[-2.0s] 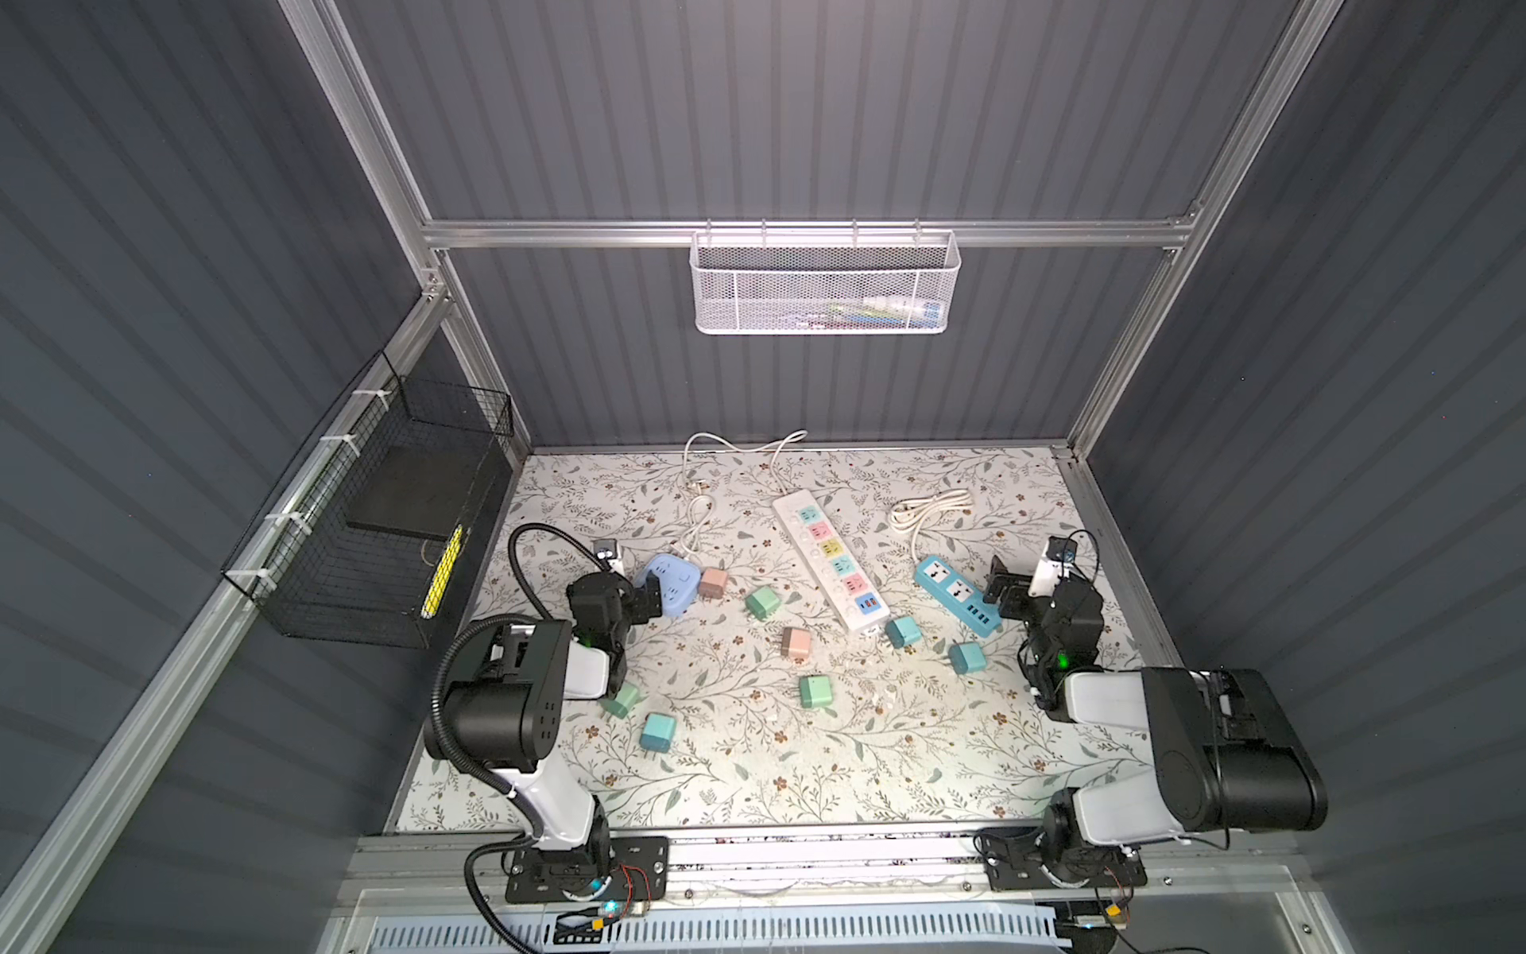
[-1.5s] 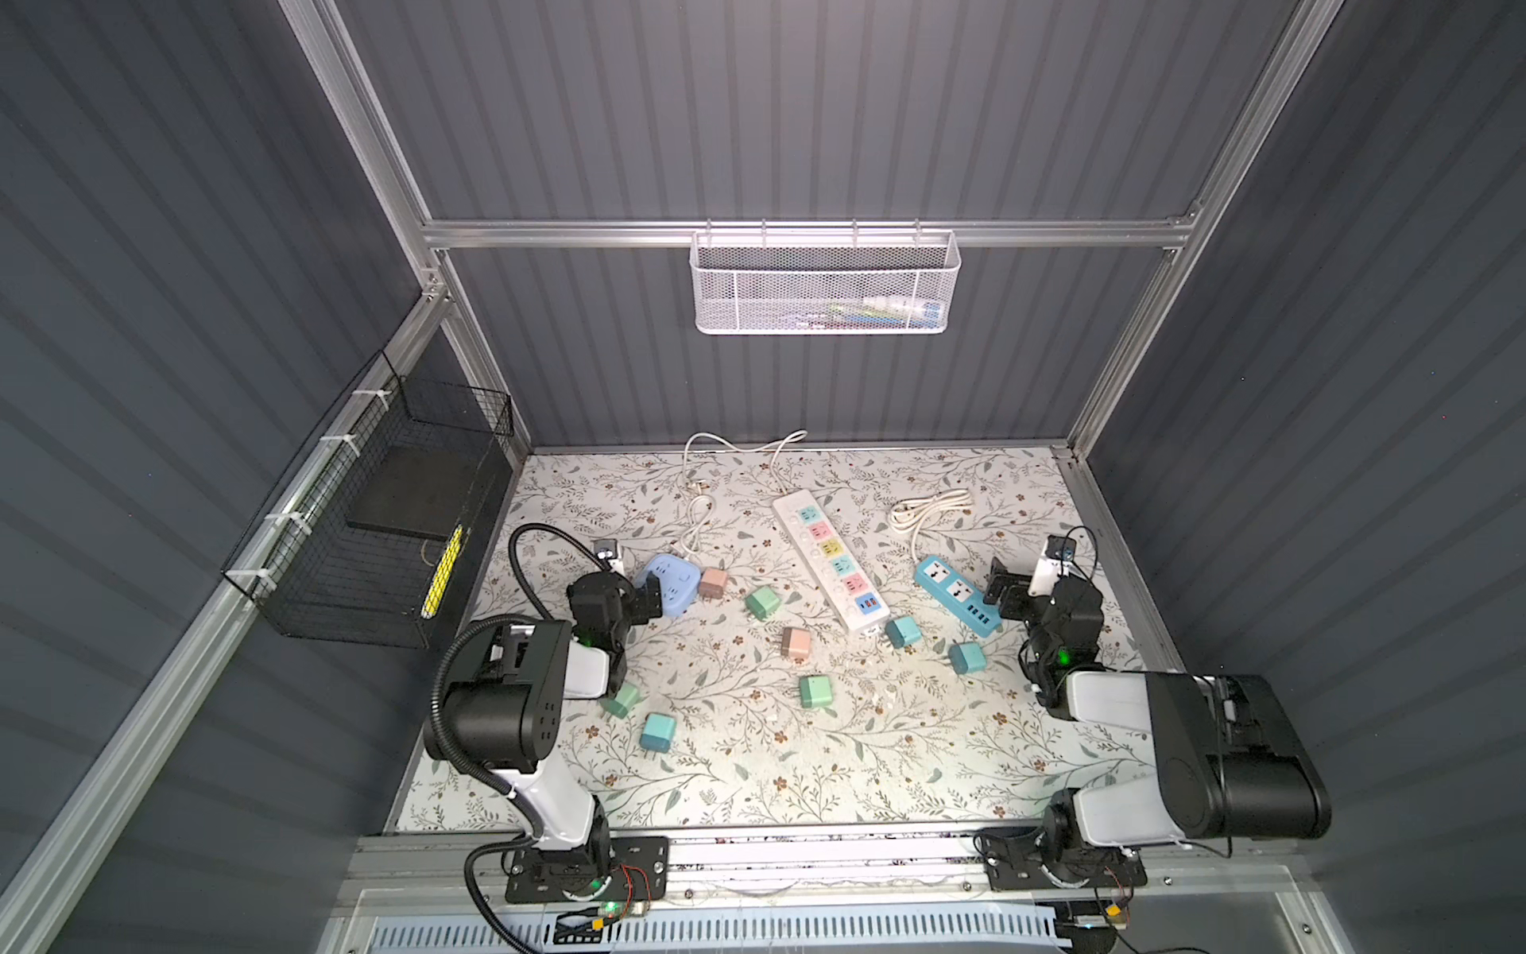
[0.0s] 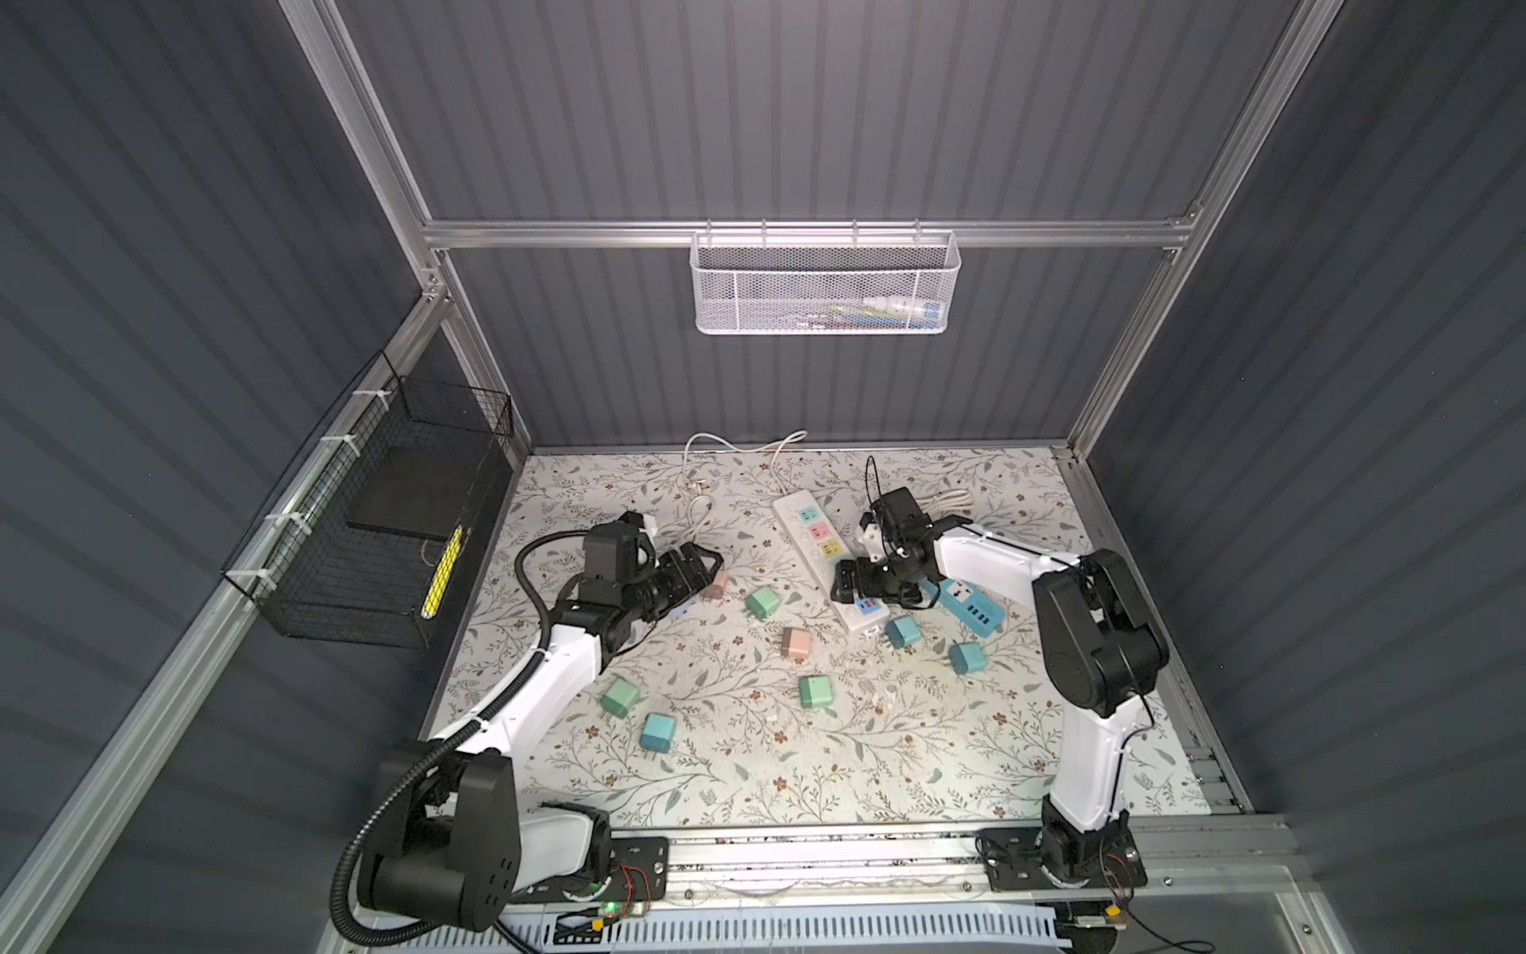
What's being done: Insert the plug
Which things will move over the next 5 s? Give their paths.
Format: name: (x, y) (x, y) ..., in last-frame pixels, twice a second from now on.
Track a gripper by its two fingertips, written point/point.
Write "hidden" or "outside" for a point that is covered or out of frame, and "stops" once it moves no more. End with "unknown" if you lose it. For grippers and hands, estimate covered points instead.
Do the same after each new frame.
blue power strip: (956, 596) (956, 596) (955, 599) (930, 603) stops
left gripper: (720, 560)/(694, 546) (726, 553)/(694, 539) (735, 557)/(703, 543) (756, 570)/(725, 554) (856, 628)/(854, 603) (893, 643)/(902, 622) (899, 647)/(912, 629) (899, 647)/(913, 632) (899, 646)/(913, 632) (896, 636)/(896, 618) (898, 626)/(885, 604)
right gripper: (835, 599)/(839, 563) (882, 571)/(888, 533) (926, 572)/(935, 537) (915, 597)/(927, 563) (939, 624)/(953, 589) (964, 619)/(980, 583) (971, 617)/(991, 583) (970, 623)/(992, 590) (970, 625)/(992, 591) (970, 621)/(988, 593) (935, 615)/(946, 591)

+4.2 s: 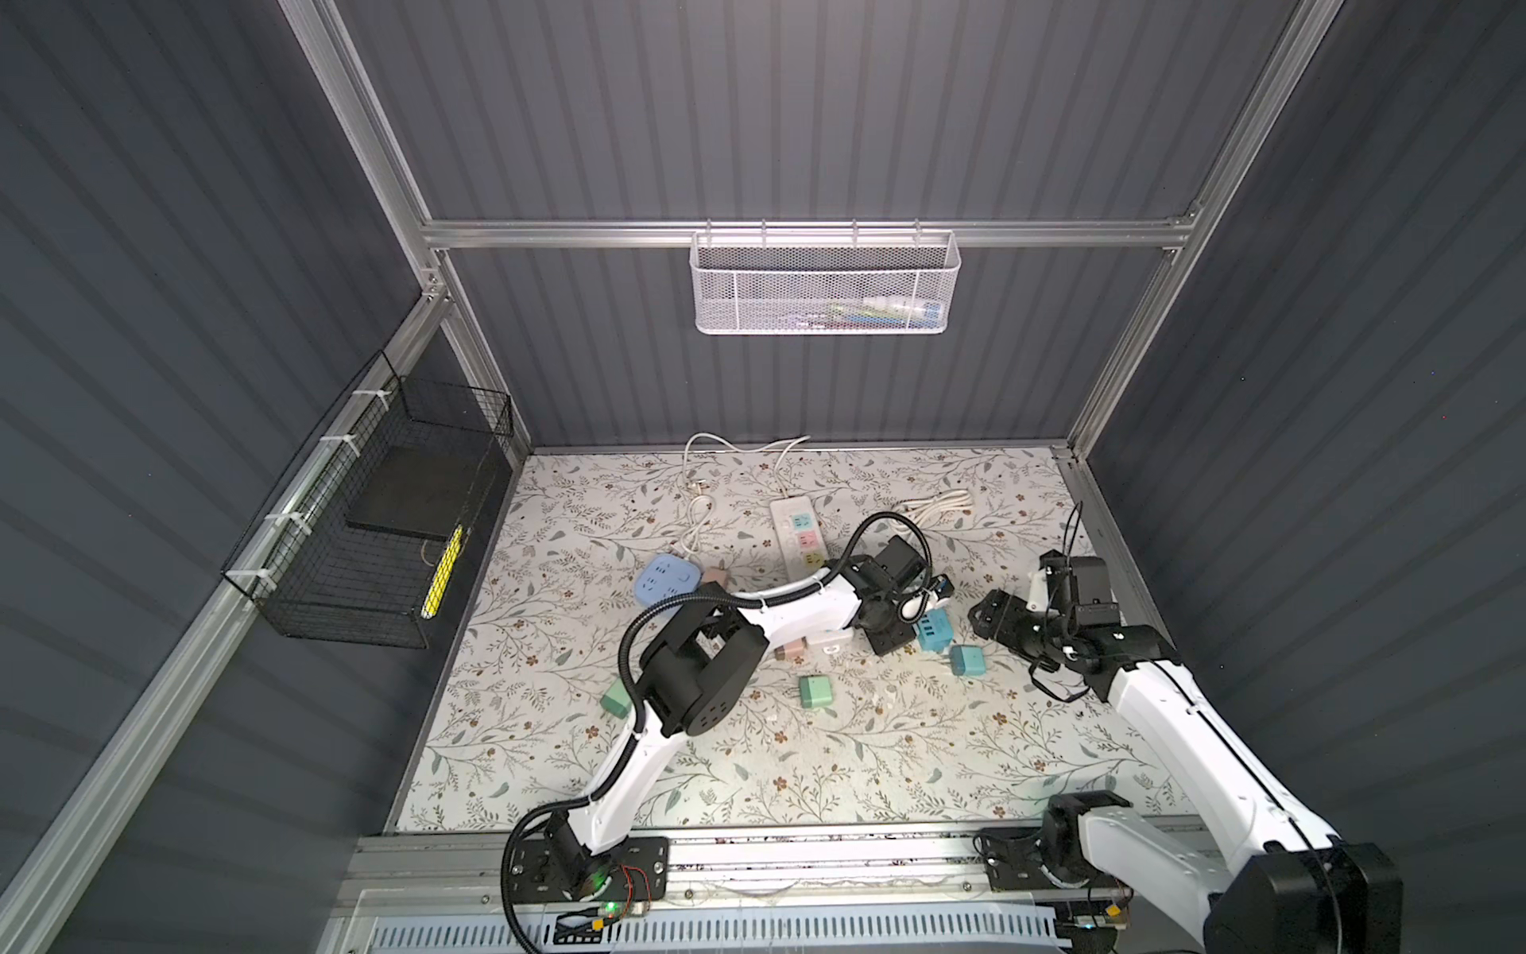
blue power strip: (920, 603) (920, 603) (920, 603) (920, 603) (920, 603) (920, 603) (920, 603) (920, 603) (923, 606) (908, 625) (894, 622)
left gripper: (899, 646)/(913, 632) (894, 630)/(885, 608) (900, 623)/(885, 602) (904, 620)/(889, 599) (904, 618)/(887, 599) (848, 591)/(809, 585) (817, 579)/(772, 584) (813, 577)/(768, 584) (808, 580)/(763, 587) (804, 580)/(758, 591) (801, 587)/(754, 596)
right gripper: (970, 625)/(992, 591) (970, 618)/(985, 594) (912, 614)/(920, 590) (896, 615)/(903, 594) (894, 613)/(902, 594) (917, 594)/(922, 573) (919, 578)/(922, 556) (918, 571)/(918, 550) (916, 572)/(916, 551) (901, 596)/(904, 575) (885, 599)/(887, 577)

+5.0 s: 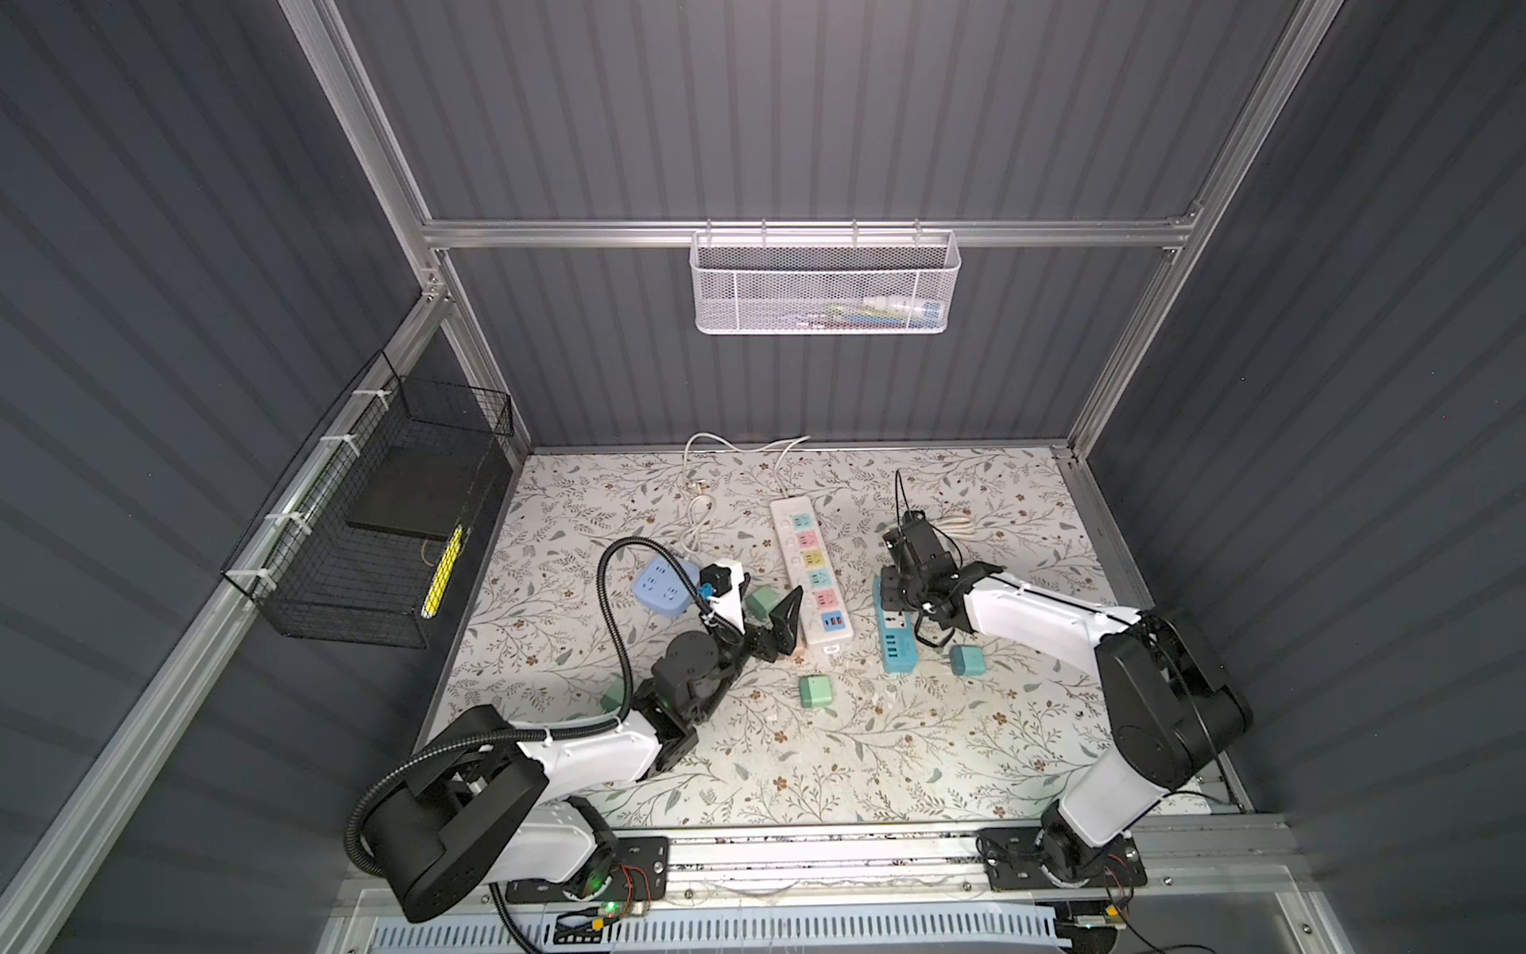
right gripper: (885, 599)/(887, 577) (877, 605)/(877, 579) (890, 579)/(890, 547) (898, 580)/(900, 547) (899, 584)/(903, 550) (924, 586)/(930, 551) (957, 652)/(964, 616) (956, 664)/(965, 634) (954, 661)/(963, 634) (908, 695)/(906, 667) (870, 720)/(859, 690)

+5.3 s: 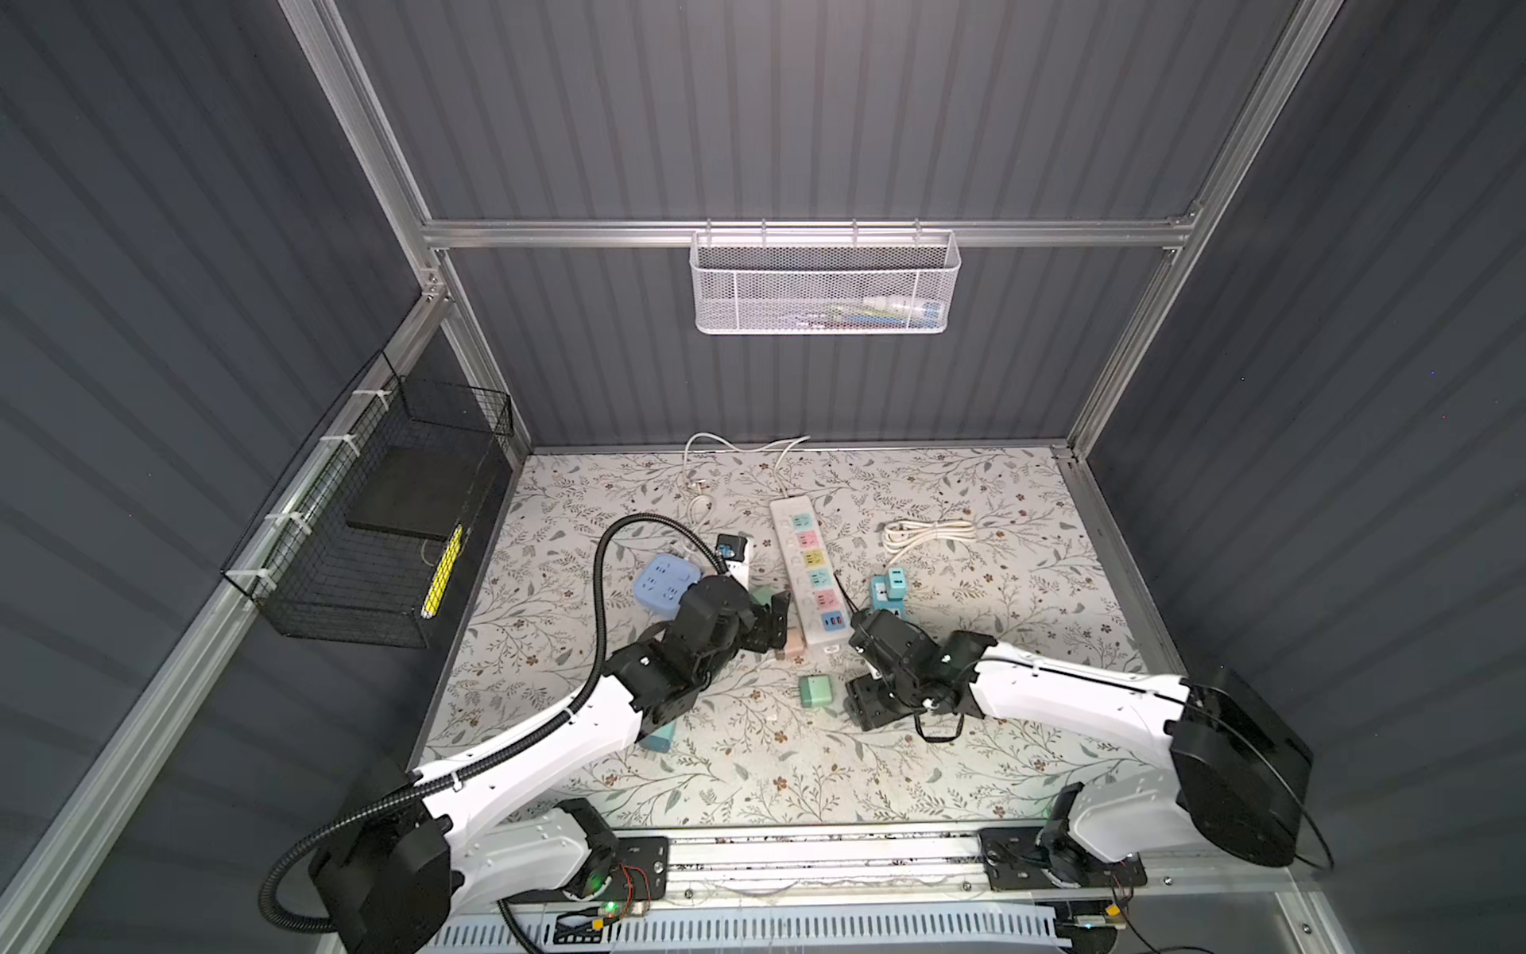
teal cube plug: (858, 708) hidden hidden hidden hidden hidden hidden (887, 653) (889, 653) (887, 653) hidden
left gripper: (789, 596)/(751, 594) (817, 633)/(788, 624) (848, 702)/(830, 684) (858, 728)/(843, 706) (858, 728)/(842, 708) (856, 723)/(843, 706) (860, 714)/(846, 696) (886, 676)/(869, 655) (887, 668)/(873, 647) (887, 668)/(873, 646) (853, 650)/(832, 633)
right gripper: (861, 723)/(849, 692) (900, 700)/(890, 663) (937, 679)/(934, 645) (950, 675)/(949, 640) (952, 678)/(949, 642) (954, 680)/(949, 644) (954, 680)/(947, 644) (917, 667)/(909, 640) (894, 661)/(889, 639) (888, 661)/(883, 639) (894, 649)/(889, 626)

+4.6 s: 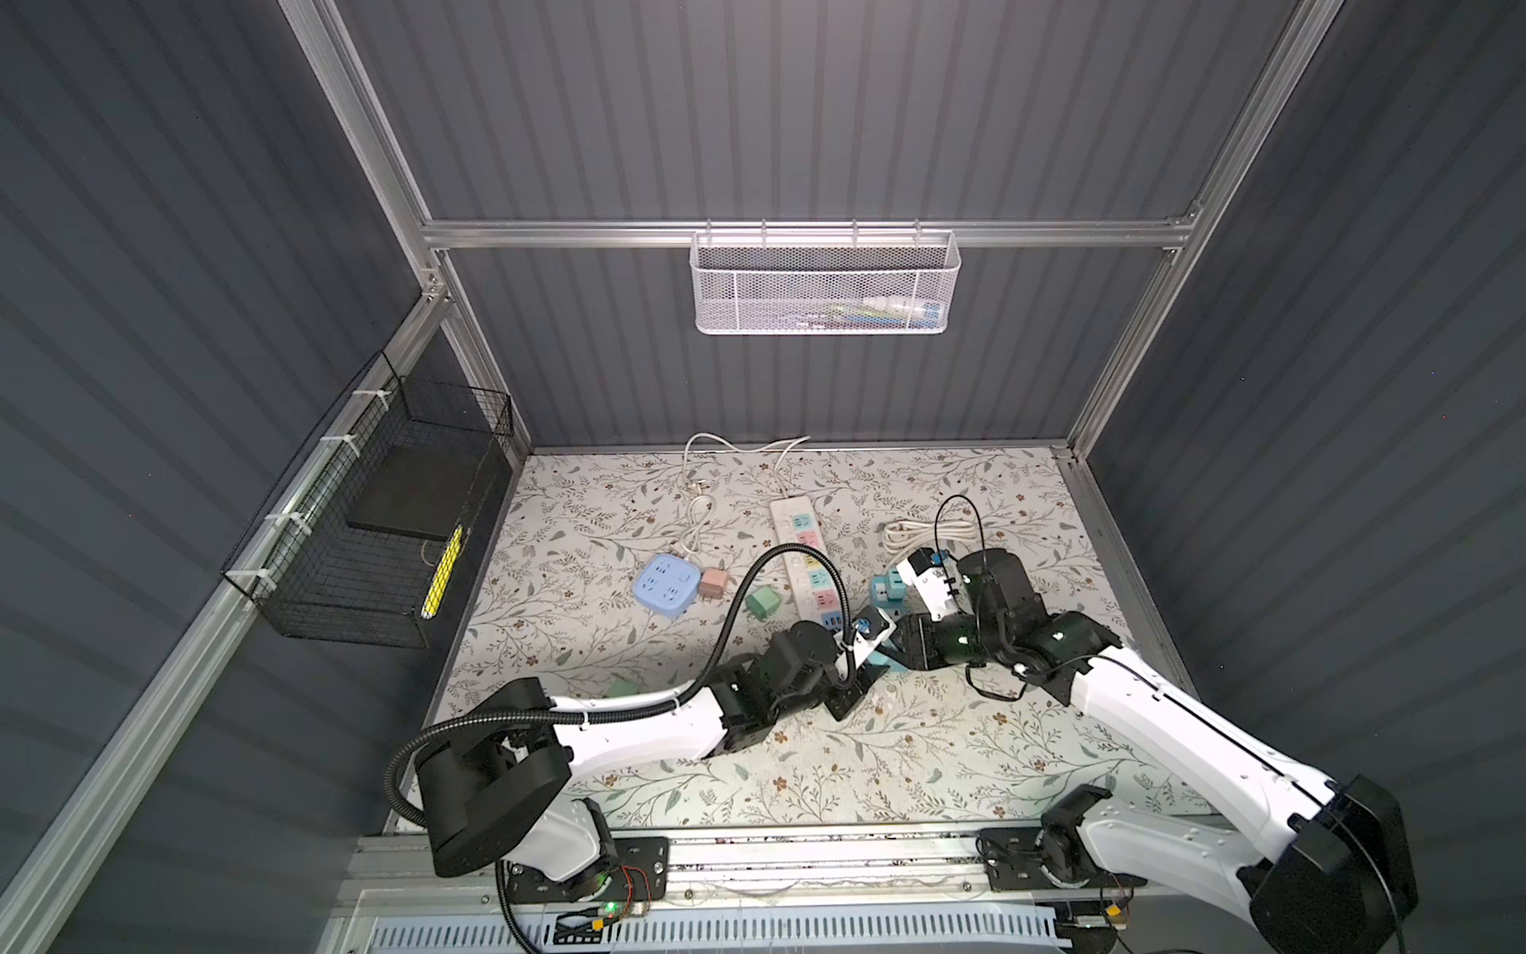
left gripper: (887, 668)/(873, 646) (848, 647)/(826, 631) (809, 626)/(779, 617) (794, 618)/(761, 611) stops
right gripper: (887, 661)/(882, 639) (895, 647)/(890, 624) (903, 633)/(898, 609) (903, 625)/(899, 601) (898, 622)/(895, 599) (893, 623)/(893, 599) (887, 624)/(887, 599) stops

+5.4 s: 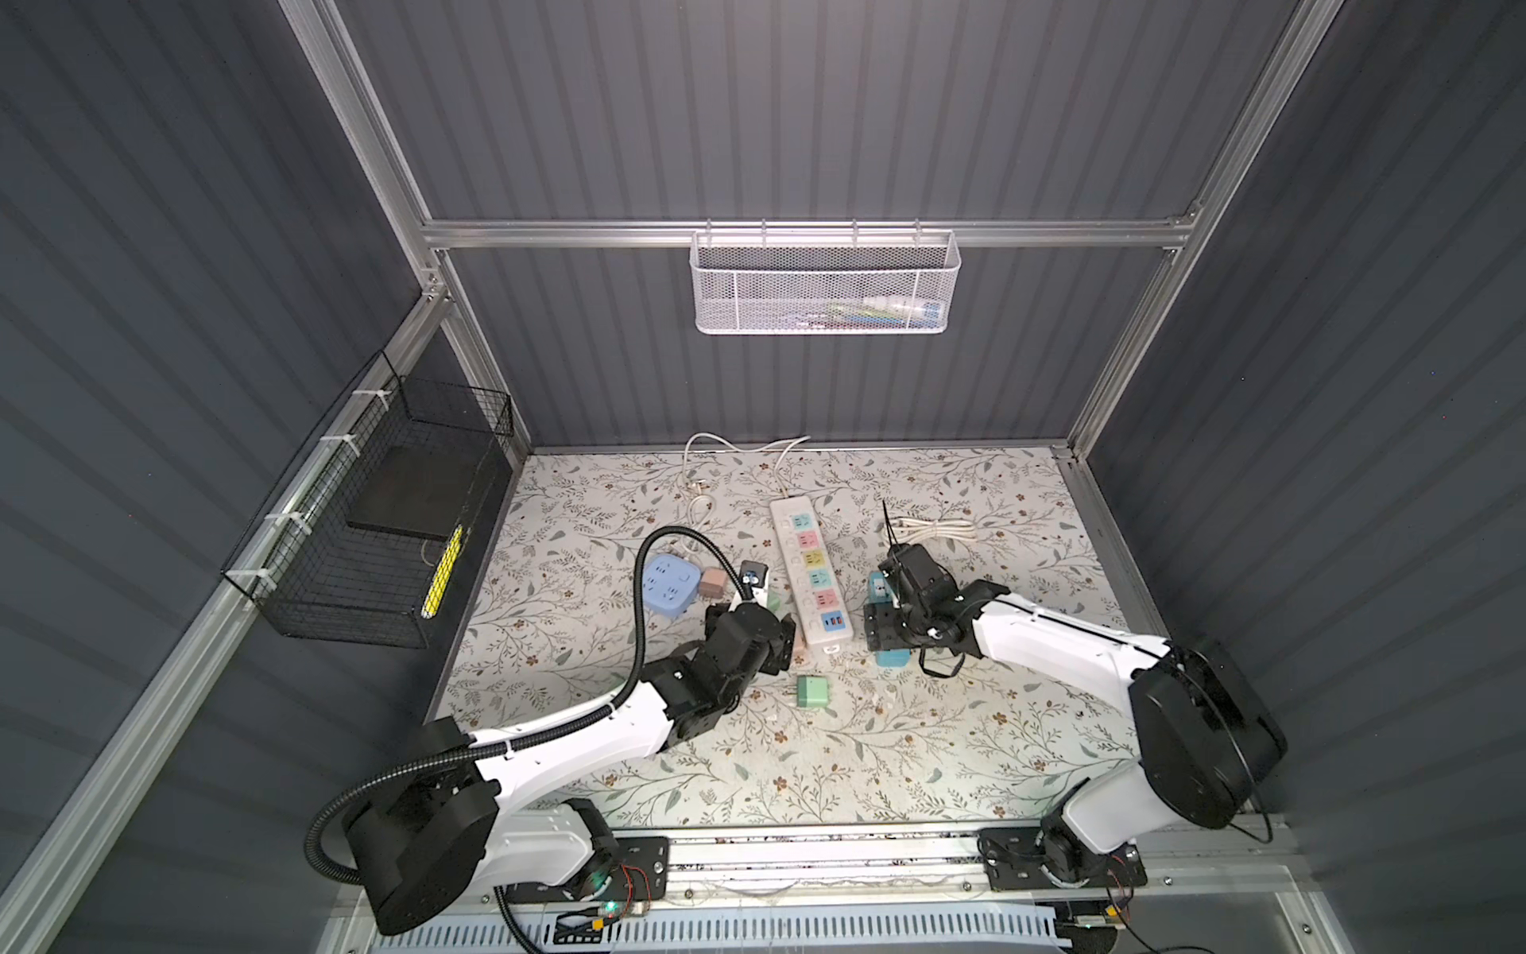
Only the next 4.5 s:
white power strip: (811, 570) (811, 570) (811, 570) (811, 570) (811, 570) (811, 570) (811, 570) (819, 579) (843, 600) (870, 623)
blue power strip: (887, 618) (893, 612) (913, 591) (938, 564) stops
left gripper: (794, 618)/(756, 608) (793, 618)/(755, 608) (791, 617)/(753, 607) (788, 614)/(749, 605) (782, 608)/(740, 599) (766, 595)/(721, 589) (752, 589)/(706, 586) (748, 591)/(702, 589) (765, 597)/(724, 593) (811, 612)/(780, 604)
right gripper: (870, 646)/(866, 611) (882, 649)/(877, 613) (903, 622)/(900, 588) (925, 588)/(925, 555) (918, 578)/(917, 542) (872, 581)/(868, 542) (808, 590)/(799, 553) (792, 598)/(781, 562) (818, 617)/(809, 581) (850, 639)/(840, 602)

